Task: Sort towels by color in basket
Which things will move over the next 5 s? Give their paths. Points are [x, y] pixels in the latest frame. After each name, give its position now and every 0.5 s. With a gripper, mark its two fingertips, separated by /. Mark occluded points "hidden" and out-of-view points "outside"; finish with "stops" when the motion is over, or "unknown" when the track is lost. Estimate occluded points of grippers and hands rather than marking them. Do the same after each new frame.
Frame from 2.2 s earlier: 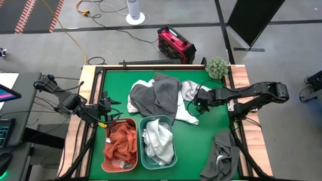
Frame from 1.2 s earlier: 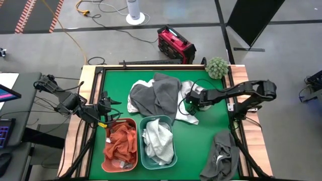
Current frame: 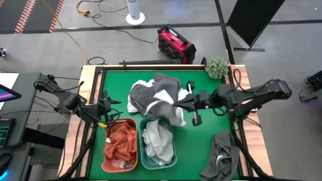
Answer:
light gray waffle towel: [166, 108] [169, 128] [154, 137] [164, 130] [162, 133] [162, 135] [162, 135] [157, 140] [152, 146] [146, 152] [145, 147]
robot's right gripper: [173, 105]/[173, 105] [176, 125]/[176, 124] [149, 99]/[149, 99] [157, 120]/[157, 120] [157, 144]/[157, 143] [160, 145]/[159, 136] [168, 126]/[169, 117] [164, 129]/[164, 123] [155, 133]/[155, 133] [149, 145]/[148, 145] [141, 136]/[141, 136]

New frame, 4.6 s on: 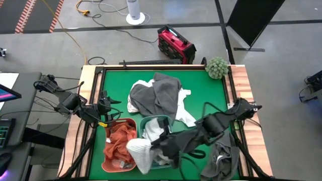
light gray waffle towel: [145, 153] [145, 146] [148, 141] [159, 140] [161, 140] [160, 141] stops
robot's right gripper: [149, 147]/[149, 146] [137, 133]/[137, 132] [146, 134]/[146, 134] [158, 131]/[158, 130] [151, 134]/[151, 133] [156, 139]/[156, 130] [180, 139]/[181, 129] [171, 139]/[171, 135] [153, 151]/[153, 150] [160, 152]/[159, 148] [181, 138]/[182, 130]

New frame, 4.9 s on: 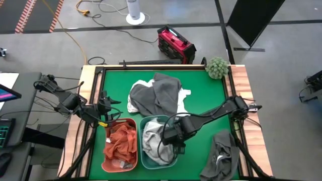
dark gray towel: [221, 157] [221, 157] [221, 157] [219, 157] [211, 152] [197, 139] [188, 128] [171, 117] [163, 112] [164, 110] [158, 109]
robot's left gripper: [122, 103]/[123, 112] [121, 105]/[122, 113] [121, 105]/[122, 113] [121, 105]/[122, 113] [121, 104]/[122, 113] [121, 104]/[122, 113] [121, 103]/[123, 112] [125, 101]/[126, 111] [127, 98]/[128, 108] [139, 101]/[140, 111] [132, 107]/[132, 108]
robot's right gripper: [175, 142]/[175, 134] [202, 155]/[205, 148] [221, 169]/[223, 161] [223, 161]/[222, 156] [200, 156]/[200, 156] [182, 131]/[182, 130] [170, 110]/[170, 109] [138, 99]/[138, 99] [126, 98]/[126, 97] [122, 106]/[122, 104] [130, 109]/[131, 101]

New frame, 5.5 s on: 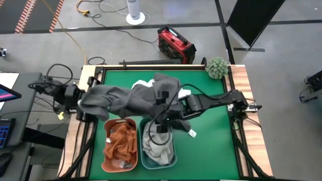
dark gray towel: [131, 105] [109, 103] [102, 104] [119, 116] [135, 129] [143, 131] [123, 141] [109, 141] [119, 144] [121, 146] [121, 147]
robot's left gripper: [105, 98]/[105, 98] [86, 96]/[86, 96] [82, 96]/[82, 96] [117, 108]/[116, 114] [130, 113]/[127, 125] [135, 116]/[134, 123] [116, 128]/[115, 129] [105, 124]/[104, 125] [119, 136]/[118, 137] [121, 137]/[120, 140] [113, 130]/[110, 137]
robot's right gripper: [150, 116]/[150, 106] [146, 109]/[147, 101] [136, 108]/[136, 108] [126, 117]/[125, 117] [121, 119]/[121, 119] [119, 115]/[119, 114] [134, 109]/[134, 105] [150, 114]/[151, 108] [166, 119]/[167, 113] [168, 122]/[169, 117] [168, 121]/[168, 116]

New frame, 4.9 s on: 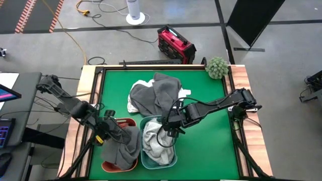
dark gray towel: [121, 147] [122, 146] [121, 145] [119, 143] [120, 143] [120, 143] [119, 142] [118, 140] [118, 138] [118, 136] [119, 135]
robot's left gripper: [116, 130]/[113, 137] [119, 134]/[114, 142] [129, 140]/[126, 147] [127, 138]/[123, 145] [109, 132]/[105, 139] [111, 133]/[108, 137] [107, 130]/[107, 130] [104, 130]/[104, 130] [106, 126]/[106, 126] [109, 119]/[109, 119] [110, 126]/[110, 126]
robot's right gripper: [168, 121]/[168, 116] [167, 121]/[168, 116] [167, 123]/[168, 118] [167, 123]/[168, 118] [166, 123]/[167, 118] [166, 123]/[167, 118] [166, 123]/[167, 118] [165, 125]/[166, 120] [136, 133]/[136, 127] [118, 148]/[117, 143] [118, 134]/[118, 131]

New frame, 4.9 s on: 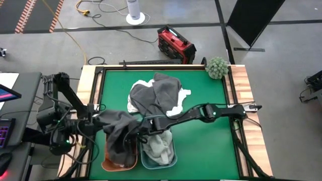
dark gray towel: [119, 134] [121, 137] [122, 141] stops
robot's left gripper: [110, 126]/[110, 126] [113, 134]/[113, 134] [122, 143]/[122, 143] [123, 144]/[122, 146] [117, 139]/[113, 147] [129, 128]/[127, 135] [132, 132]/[130, 139] [128, 127]/[126, 134] [131, 150]/[126, 158] [135, 152]/[131, 158] [131, 150]/[126, 157]
robot's right gripper: [118, 134]/[117, 132] [130, 139]/[130, 136] [137, 127]/[137, 124] [138, 127]/[138, 124] [153, 119]/[153, 116] [154, 119]/[154, 116] [157, 124]/[157, 121] stops

